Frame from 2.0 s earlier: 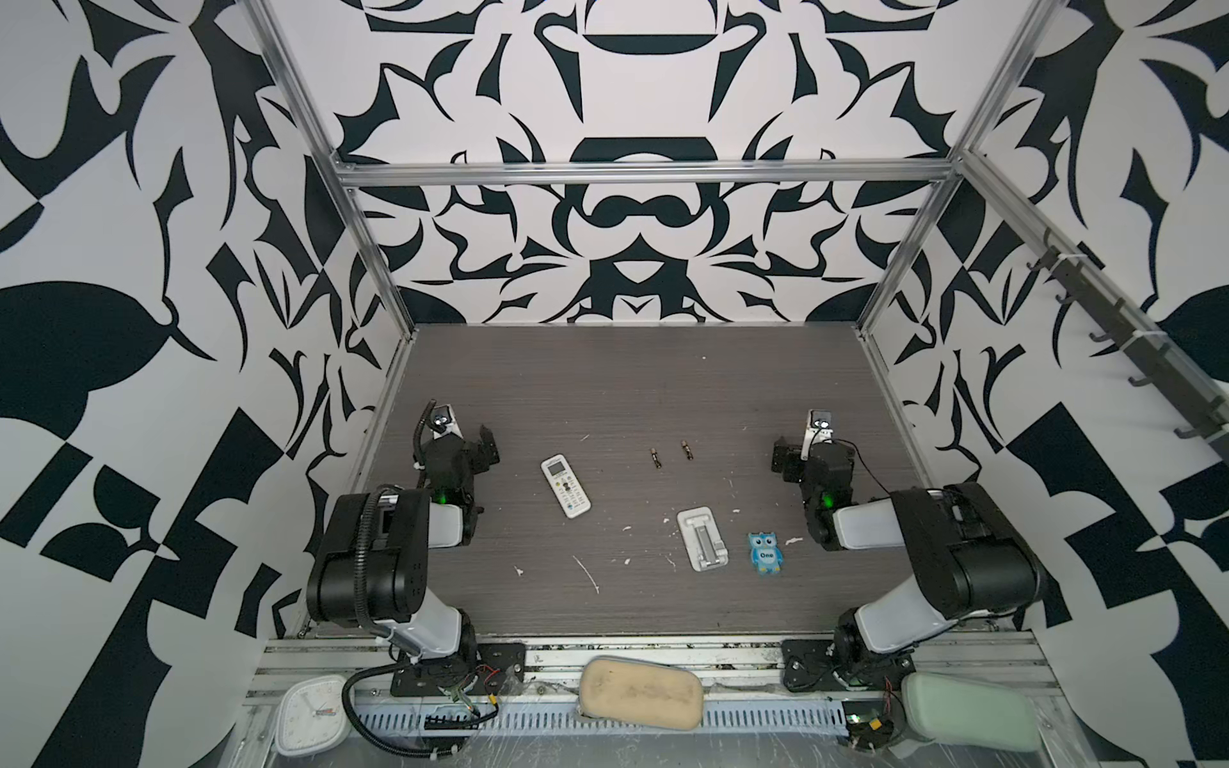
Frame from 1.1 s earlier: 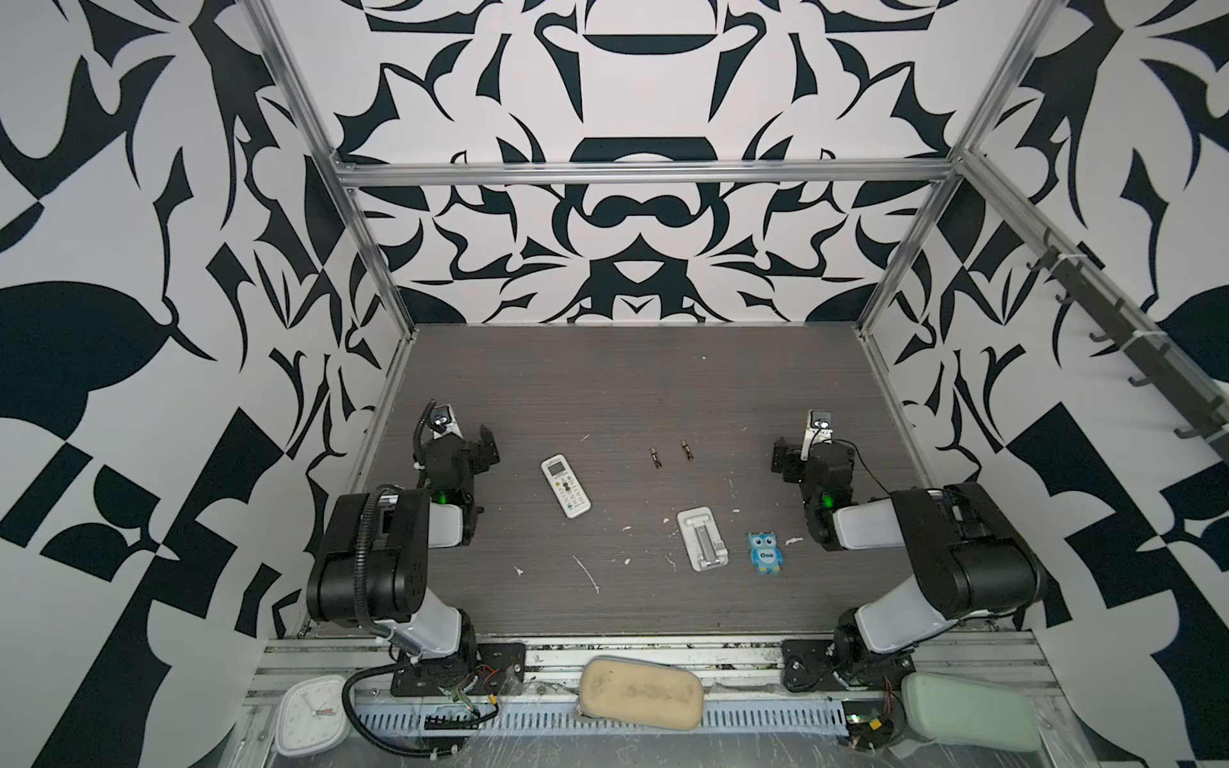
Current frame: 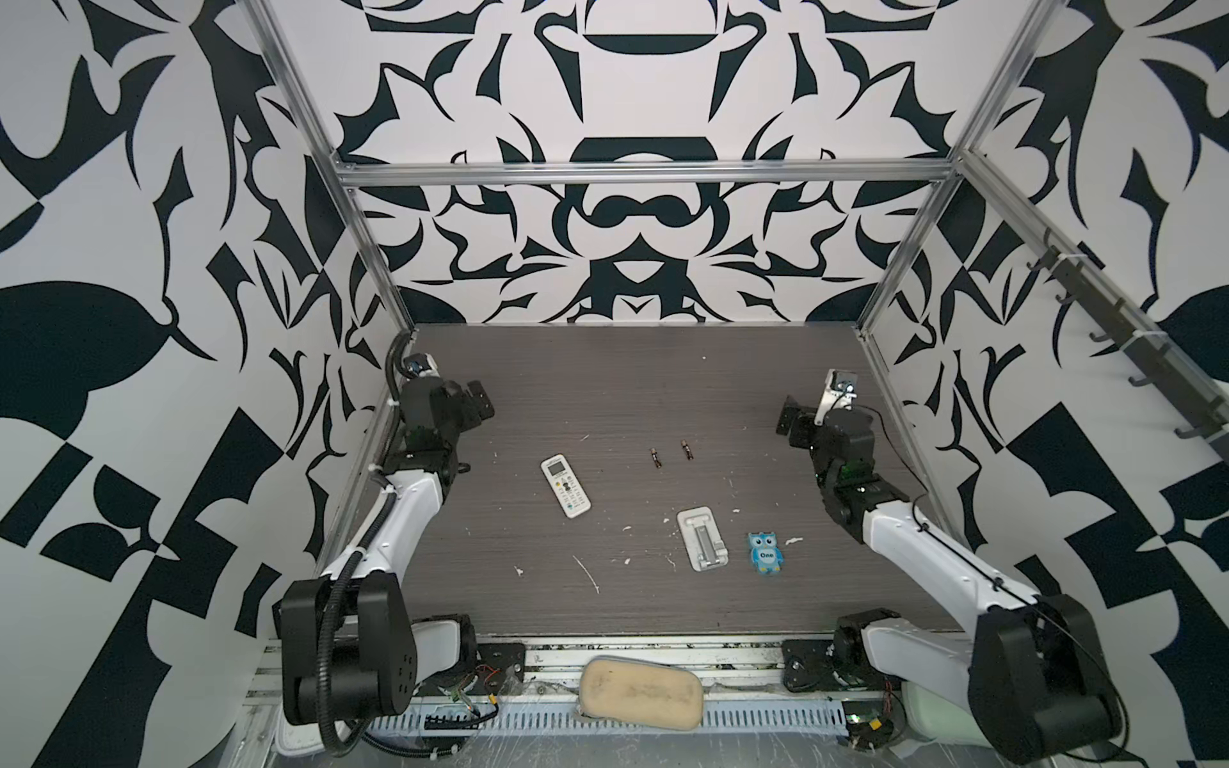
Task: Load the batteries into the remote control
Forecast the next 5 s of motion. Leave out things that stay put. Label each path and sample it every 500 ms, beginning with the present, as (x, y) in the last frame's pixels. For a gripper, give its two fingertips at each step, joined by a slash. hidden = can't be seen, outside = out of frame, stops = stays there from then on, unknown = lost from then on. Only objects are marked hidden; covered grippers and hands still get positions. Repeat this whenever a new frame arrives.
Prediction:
white remote control: (565, 486) (565, 486) (565, 486) (565, 487) (565, 488) (572, 486) (603, 429) (620, 376) (630, 361) (633, 356) (637, 354)
robot's left gripper: (429, 403)/(476, 384) (522, 430)/(564, 408) (534, 466)/(577, 446) (537, 484)/(575, 465) (540, 483)/(565, 469) (553, 475)/(573, 461) (590, 405)/(608, 397) (617, 341)/(628, 339) (627, 331)/(634, 329) stops
robot's right gripper: (789, 398)/(841, 407) (691, 416)/(737, 404) (677, 435)/(719, 413) (671, 452)/(709, 429) (674, 452)/(713, 429) (668, 451)/(705, 432) (663, 416)/(685, 408) (649, 404)/(654, 393) (641, 404)/(643, 392) (634, 394)/(636, 385) (634, 388)/(634, 381)

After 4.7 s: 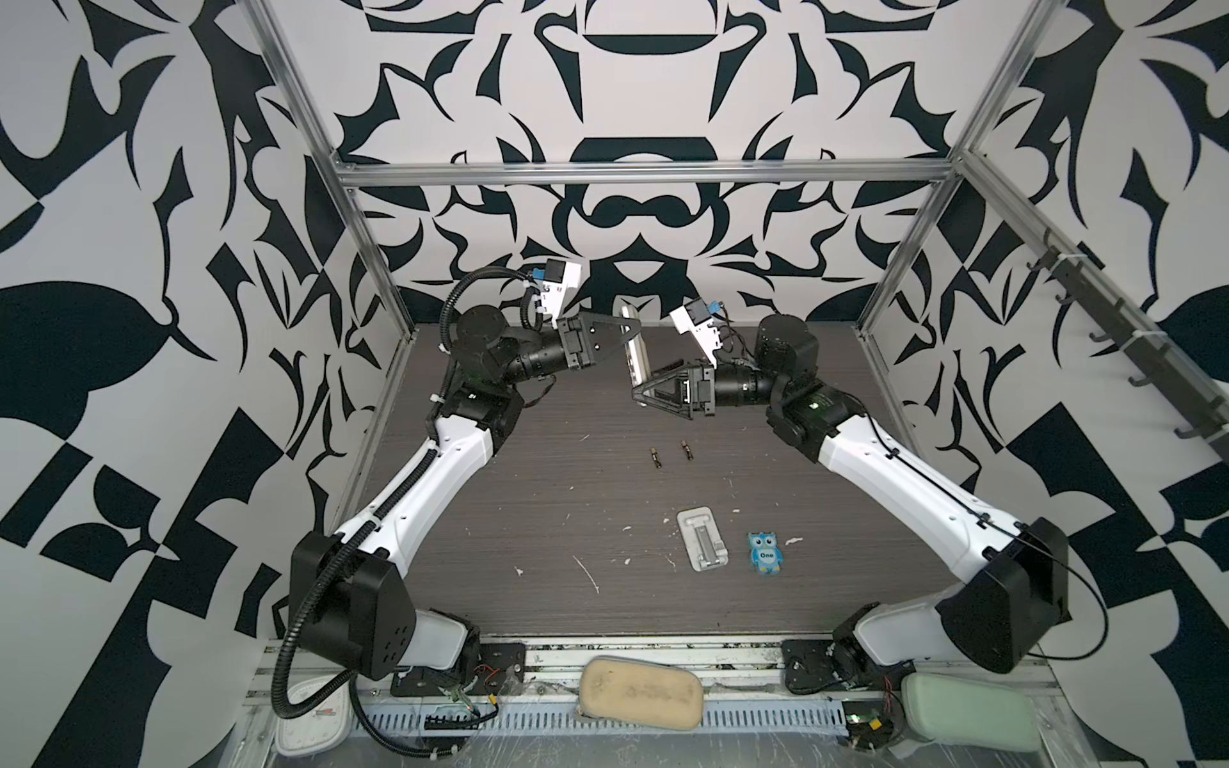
white remote control: (636, 353) (638, 354) (640, 356) (641, 359) (652, 362) (667, 364) (666, 367) (666, 370) (666, 373) (666, 374) (646, 374)
beige battery cover: hidden hidden hidden hidden hidden (671, 376) (669, 379) (668, 381) (667, 383) (666, 384) (649, 386)
robot's left gripper: (635, 327)/(638, 324) (638, 328)/(640, 324) (642, 327)/(644, 324) (641, 326)/(645, 320) (607, 336)/(629, 322) (624, 355)/(654, 342) (644, 357)/(673, 348) (644, 341)/(668, 333) (647, 339)/(666, 332) (654, 338)/(663, 335) (635, 339)/(642, 336)
robot's right gripper: (633, 393)/(634, 385) (634, 386)/(633, 380) (633, 384)/(631, 378) (631, 383)/(630, 380) (648, 393)/(662, 383) (658, 391)/(677, 376) (656, 395)/(675, 379) (655, 398)/(674, 382) (655, 399)/(674, 383) (654, 402)/(673, 386) (647, 414)/(679, 383)

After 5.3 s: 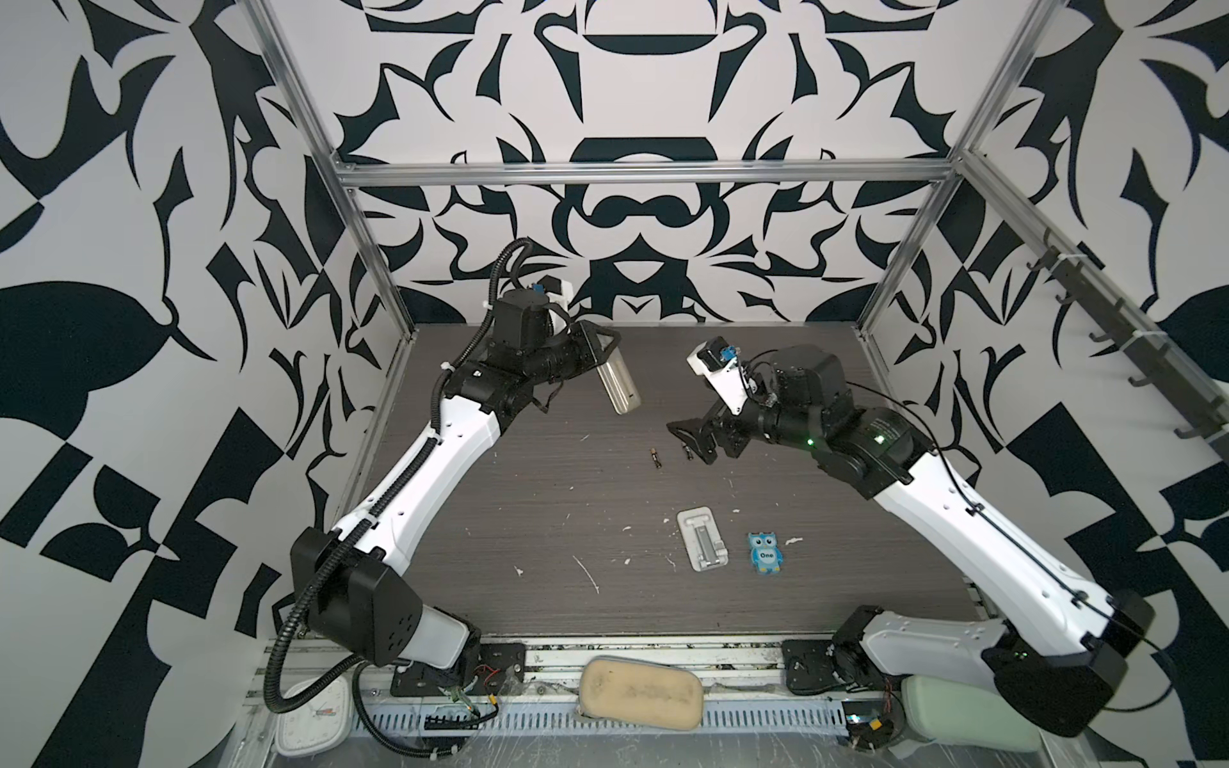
white remote control: (614, 372) (622, 409) (620, 420) (618, 420) (616, 420) (614, 420) (615, 421) (617, 428) (621, 439) (624, 445) (626, 453)
beige battery cover: (622, 390) (625, 426) (624, 438) (622, 438) (620, 438) (618, 437) (619, 438) (621, 445) (624, 456) (626, 463) (628, 470)
robot's left gripper: (612, 340)/(619, 336) (627, 381)/(634, 378) (627, 392)/(634, 388) (626, 392)/(633, 389) (625, 394)/(632, 391) (620, 393)/(627, 389) (620, 390)/(627, 386) (623, 401)/(630, 397) (632, 413)/(638, 409) (638, 418)/(643, 414) (641, 428)/(646, 424)
robot's right gripper: (669, 426)/(703, 384) (651, 447)/(678, 398) (638, 452)/(665, 401) (634, 446)/(662, 396) (632, 450)/(659, 397) (630, 447)/(655, 394) (633, 439)/(660, 387) (633, 451)/(659, 398) (633, 468)/(657, 414) (632, 472)/(657, 417) (634, 478)/(656, 421)

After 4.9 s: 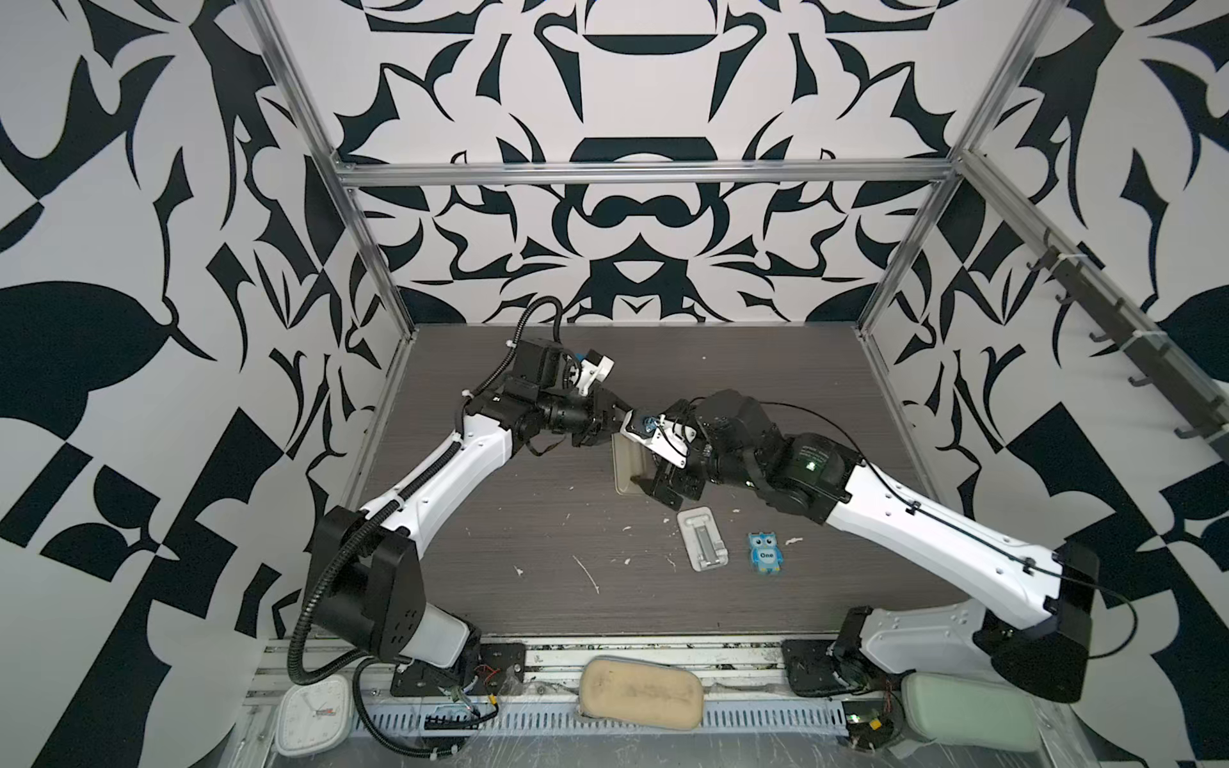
robot's right gripper: (634, 477)/(657, 420) (634, 477)/(653, 419) (636, 468)/(654, 409) (640, 449)/(663, 392) (641, 463)/(662, 404) (631, 495)/(646, 433) (625, 501)/(638, 439) (624, 495)/(633, 432) (621, 488)/(628, 425) stops

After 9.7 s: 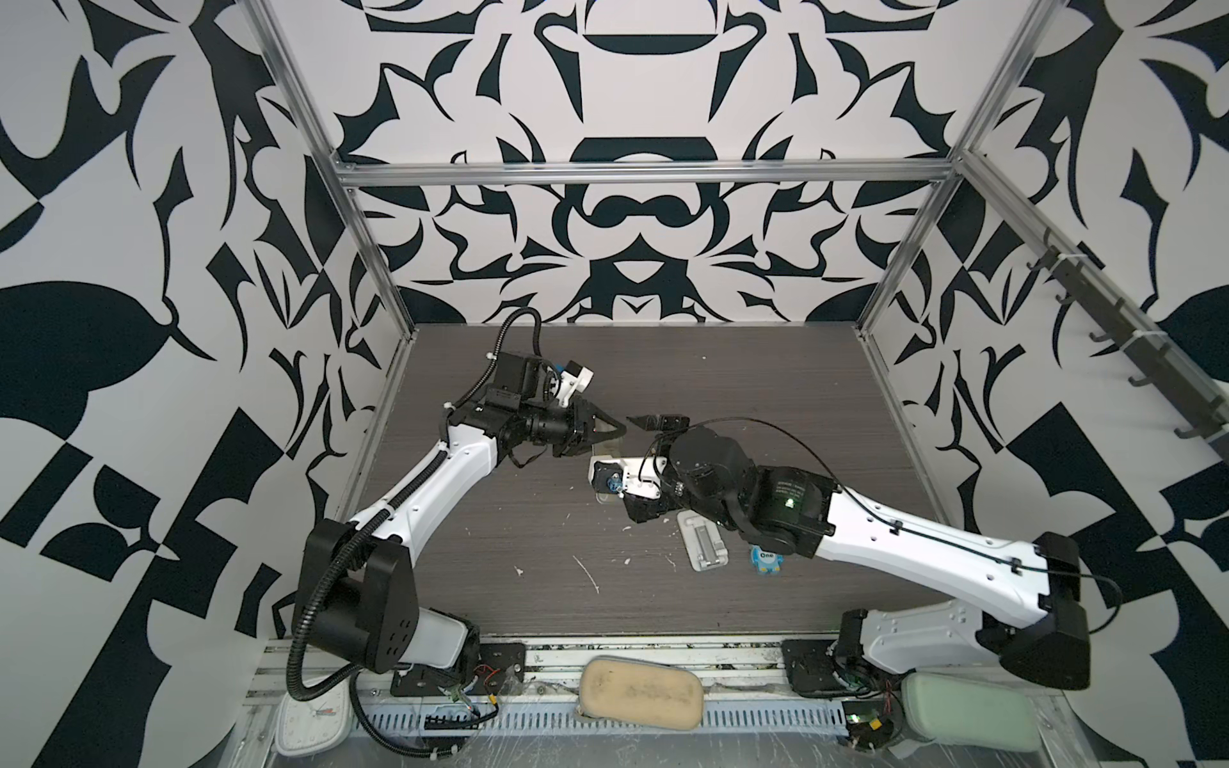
white remote control: (607, 465) (606, 465) (605, 465) (605, 465) (605, 467) (605, 468) (603, 467) (603, 466) (603, 465) (593, 470) (583, 479)
robot's left gripper: (621, 437)/(626, 433) (620, 437)/(625, 433) (620, 438)/(624, 433) (620, 438)/(624, 434) (619, 438)/(623, 434) (619, 440)/(624, 436) (618, 438)/(622, 433) (617, 436)/(622, 431) (618, 435)/(622, 430) (597, 442)/(602, 436) (583, 452)/(588, 447)
robot's right gripper: (620, 477)/(631, 416) (620, 478)/(631, 416) (618, 479)/(630, 418) (617, 484)/(627, 423) (616, 484)/(627, 423) (617, 487)/(626, 425) (618, 490)/(627, 428) (616, 490)/(625, 428) (615, 489)/(625, 427) (619, 477)/(637, 417) (681, 408)/(722, 379)

